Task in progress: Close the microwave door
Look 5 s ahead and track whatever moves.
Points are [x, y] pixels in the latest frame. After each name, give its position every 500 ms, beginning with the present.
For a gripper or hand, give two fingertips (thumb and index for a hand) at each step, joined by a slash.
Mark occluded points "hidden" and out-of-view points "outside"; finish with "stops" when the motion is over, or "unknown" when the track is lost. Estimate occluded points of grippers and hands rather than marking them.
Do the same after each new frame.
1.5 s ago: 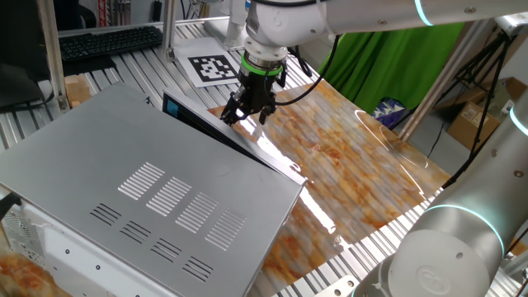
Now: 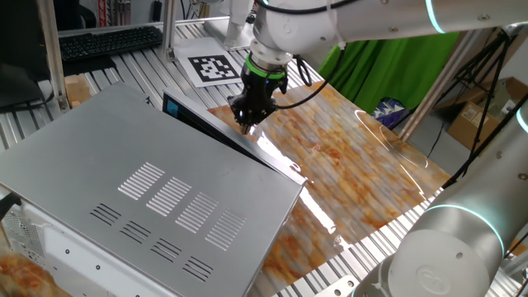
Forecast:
gripper: [240, 131]/[244, 131] [241, 131]/[241, 131] [238, 131]/[238, 131] [231, 130]/[231, 130] [224, 130]/[224, 130] [218, 131]/[218, 131] [216, 131]/[216, 131] [214, 132]/[214, 132] [211, 133]/[211, 133] [208, 135]/[208, 135] [204, 138]/[204, 138]

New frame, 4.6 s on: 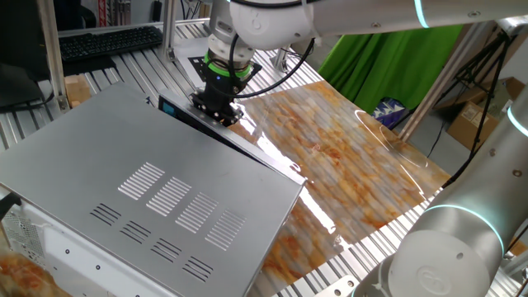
gripper: [207, 135]/[207, 135] [204, 138]/[204, 138] [203, 139]/[203, 139] [203, 142]/[203, 142] [203, 143]/[203, 143] [201, 140]/[201, 140] [200, 135]/[204, 137] [200, 131]/[208, 132] [211, 125]/[219, 124] [231, 118]/[238, 117] [249, 116]/[254, 114]

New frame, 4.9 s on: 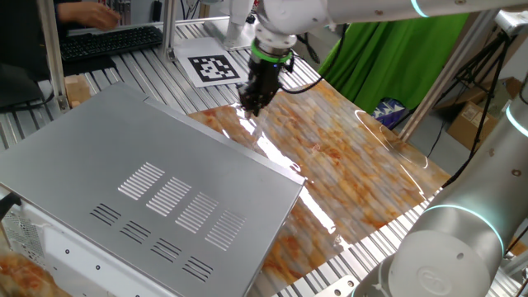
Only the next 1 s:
human hand: [109, 21]/[120, 17] [125, 23]/[144, 21] [129, 26]/[146, 24]
gripper: [246, 116]/[252, 114] [258, 117]/[263, 115] [261, 118]/[269, 115]

